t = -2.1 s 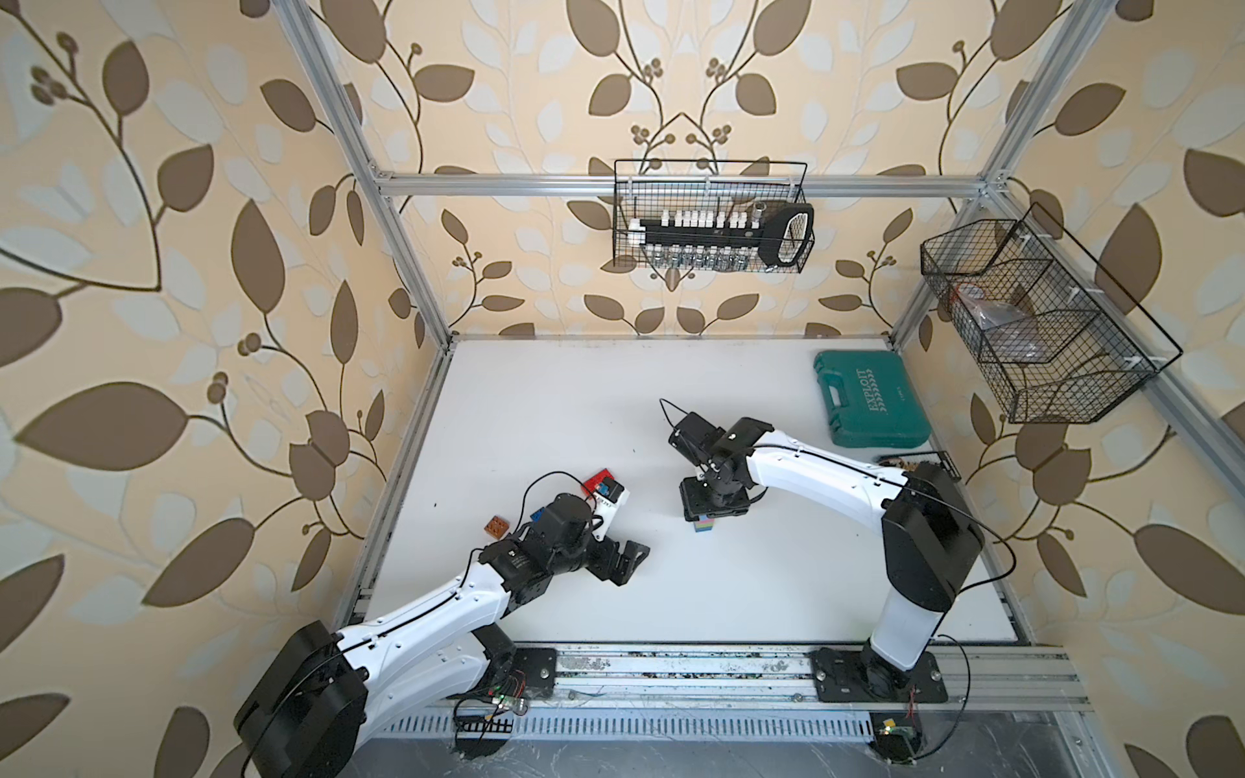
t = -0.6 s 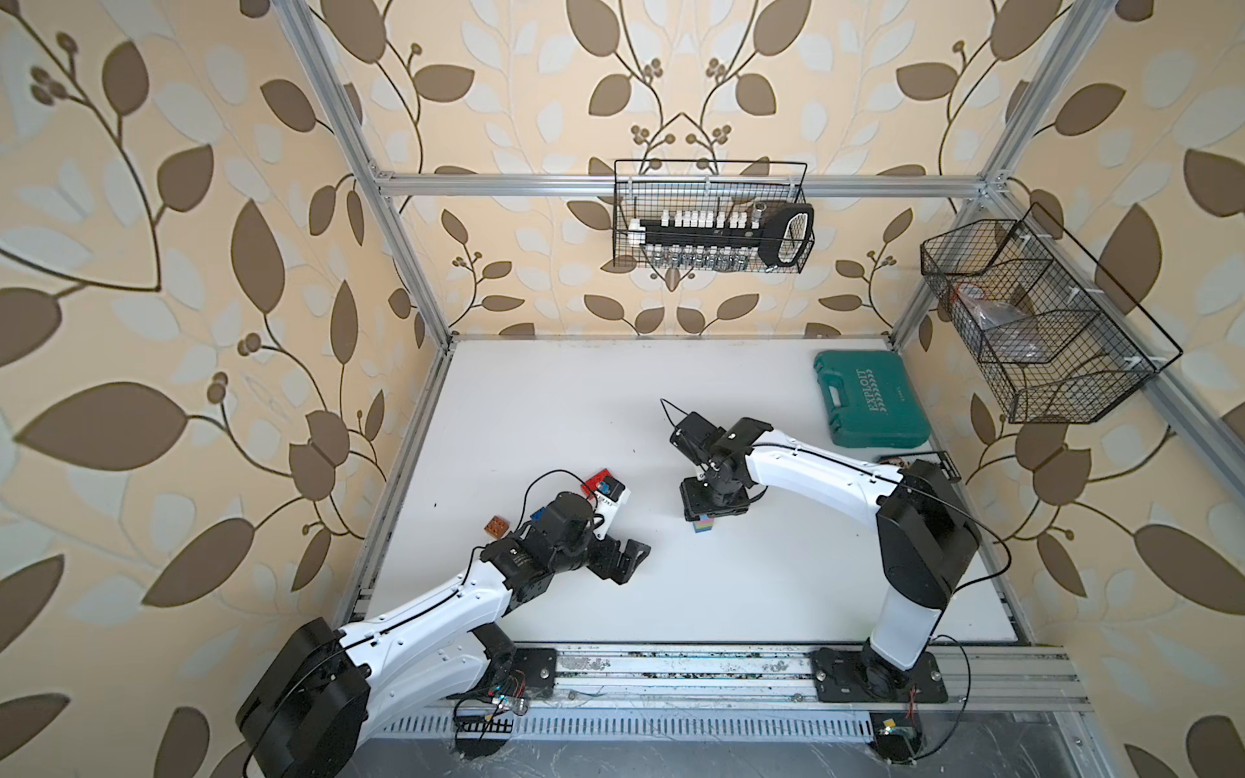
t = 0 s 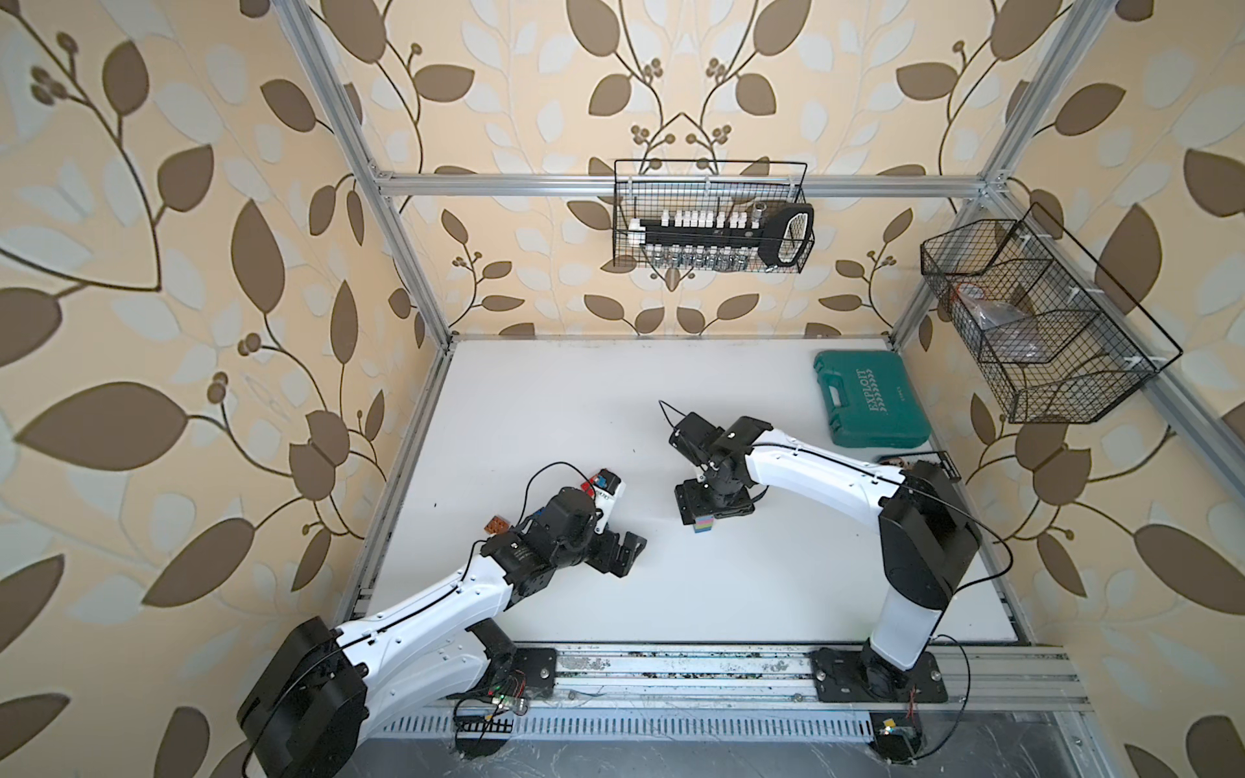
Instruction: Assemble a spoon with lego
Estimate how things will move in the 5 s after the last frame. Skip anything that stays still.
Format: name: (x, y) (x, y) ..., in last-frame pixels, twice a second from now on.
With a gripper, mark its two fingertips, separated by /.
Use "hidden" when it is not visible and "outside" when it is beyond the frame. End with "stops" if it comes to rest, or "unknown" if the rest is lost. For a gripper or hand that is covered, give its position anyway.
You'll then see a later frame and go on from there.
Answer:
small dark blue lego brick: hidden hidden (541, 519) (544, 517) (573, 500) (634, 465) hidden hidden hidden hidden hidden
robot's left gripper: (601, 519)/(643, 541) (548, 502)/(596, 498) (522, 519)/(570, 511) (531, 521)/(555, 513) (586, 465)/(601, 465) (634, 455)/(651, 460) (625, 464)/(652, 476) (628, 461)/(651, 470) stops
robot's right gripper: (685, 520)/(725, 514) (695, 486)/(736, 481) (706, 467)/(745, 464) (722, 461)/(760, 461) (738, 464)/(775, 466) (748, 463)/(786, 466) stops

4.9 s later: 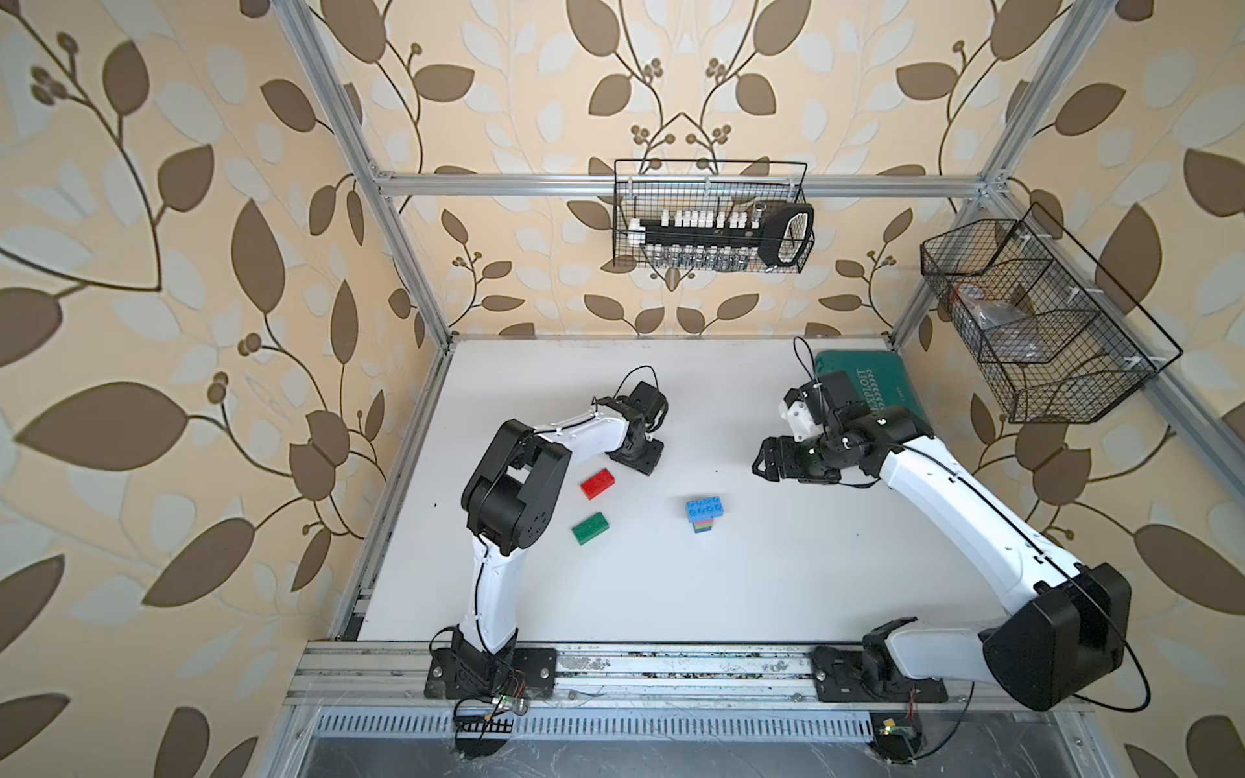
small dark blue lego brick: hidden hidden hidden hidden (673, 482) (683, 496) (691, 504) stops
robot's left gripper: (632, 458)/(651, 466) (629, 460)/(649, 470) (634, 455)/(652, 463) (634, 459)/(646, 465) (661, 462)/(669, 475) (683, 487)/(688, 501) (691, 493)/(695, 508) stops
robot's right gripper: (755, 469)/(792, 472) (755, 469)/(793, 471) (757, 468)/(795, 470) (749, 480)/(784, 485) (728, 502)/(751, 518) (720, 497)/(739, 513) (717, 505)/(729, 518) (713, 502)/(723, 514) stops

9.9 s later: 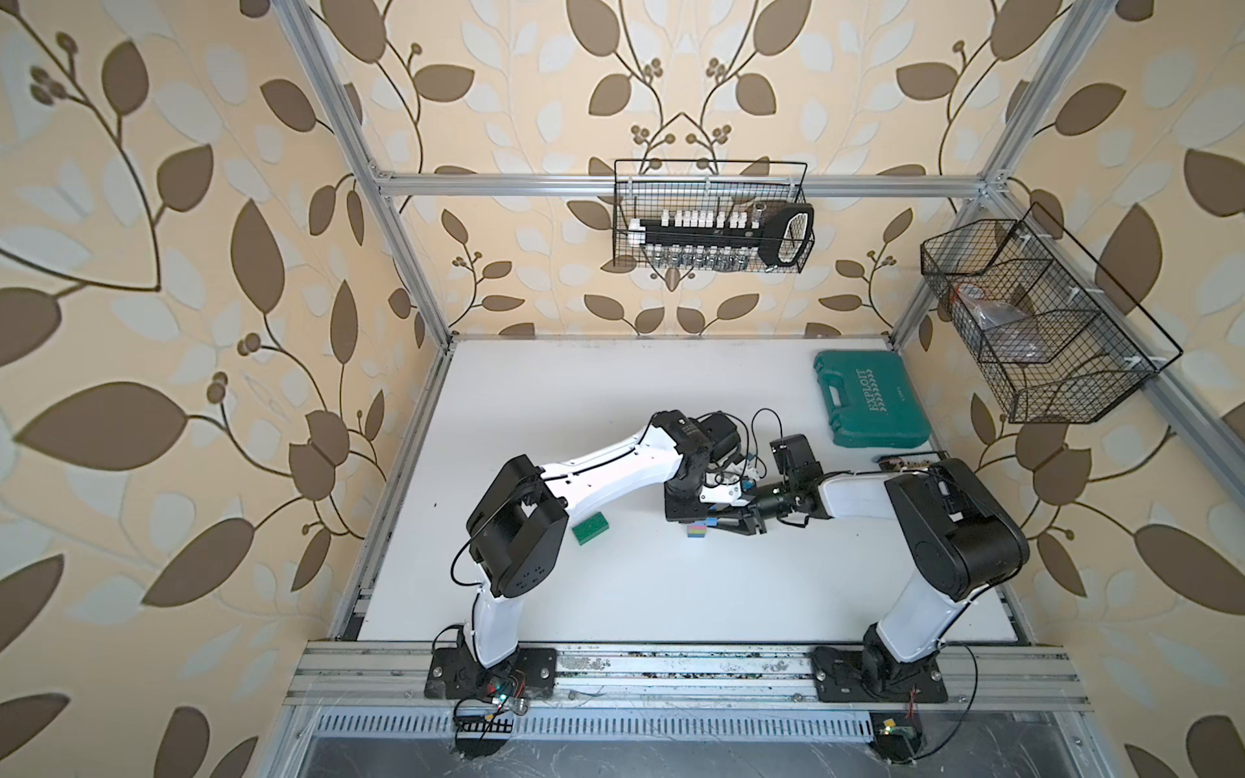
robot's left gripper: (687, 506)/(688, 523) (684, 504)/(685, 520) (682, 504)/(682, 520) (682, 507)/(683, 523) (683, 507)/(683, 523) (682, 508)/(684, 524) (678, 497)/(683, 538) (678, 487)/(686, 535) (679, 468)/(690, 518) (644, 446)/(665, 492) (521, 378)/(571, 386)
robot's right gripper: (701, 514)/(707, 524) (699, 514)/(706, 524) (699, 514)/(705, 524) (698, 515)/(704, 524) (698, 514)/(704, 524) (698, 514)/(704, 524) (699, 514)/(704, 523) (699, 514)/(706, 524) (697, 511)/(710, 527) (706, 499)/(721, 517) (695, 459)/(725, 454)

